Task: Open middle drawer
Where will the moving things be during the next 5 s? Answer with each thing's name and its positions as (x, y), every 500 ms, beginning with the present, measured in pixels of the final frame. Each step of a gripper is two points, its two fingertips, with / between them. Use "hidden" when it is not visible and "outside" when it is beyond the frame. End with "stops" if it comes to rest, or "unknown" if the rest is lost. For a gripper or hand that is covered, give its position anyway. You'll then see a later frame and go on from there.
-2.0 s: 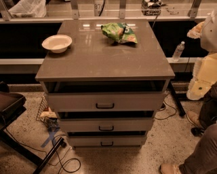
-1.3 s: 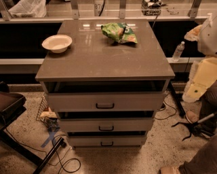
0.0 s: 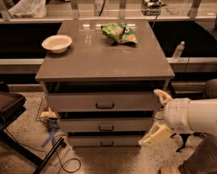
robot gripper: (155, 91)/(140, 143) (149, 91)/(133, 141) (145, 94)/(129, 144) (139, 103)/(124, 150) (134, 117)/(119, 159) (132, 121)/(119, 161) (131, 124)/(119, 162) (130, 120)/(120, 158) (130, 116)/(124, 152) (127, 115)/(123, 150) (124, 114)/(121, 149)

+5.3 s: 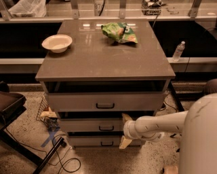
robot gripper: (122, 114)/(120, 147) (121, 115)/(119, 140) (119, 116)/(118, 133) (120, 117)/(119, 131) (120, 118)/(119, 130) (120, 118)/(119, 130) stops

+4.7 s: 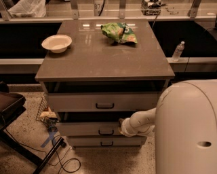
robot gripper: (119, 120)/(119, 129) (119, 120)/(119, 132) (119, 119)/(118, 141) (120, 119)/(119, 143) (121, 118)/(120, 145) (122, 123)/(121, 143) (123, 125)/(122, 138) stops

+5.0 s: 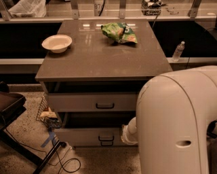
grey drawer with black handle: (106, 129) (106, 129) (106, 129) (106, 129) (106, 129) (106, 129) (106, 129) (106, 131) (106, 134) (106, 135) (106, 137)
robot gripper: (123, 125)/(122, 138) (123, 125)/(122, 146) (123, 123)/(123, 153) (124, 122)/(124, 158) (125, 124)/(124, 160) (121, 126)/(118, 162) (116, 126)/(112, 162) (118, 132)/(115, 163) (120, 137)/(118, 165) (123, 141)/(121, 166) (124, 144)/(122, 167)

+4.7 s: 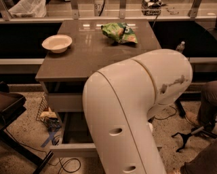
robot gripper: (123, 142)/(121, 167) (124, 144)/(122, 168) (125, 146)/(123, 168) (126, 147)/(124, 169) (126, 148)/(124, 169) (126, 147)/(125, 169) (127, 143)/(127, 167) (128, 137)/(129, 164) (128, 131)/(131, 161) outside outside

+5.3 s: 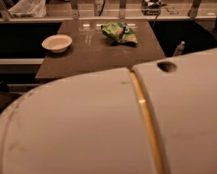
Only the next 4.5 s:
robot gripper: outside outside (149, 121)/(156, 150) (145, 124)/(152, 151) (141, 127)/(151, 151) (138, 131)/(150, 153) (136, 138)/(149, 156) (131, 144)/(149, 160) (129, 149)/(147, 163) (129, 153)/(147, 166)

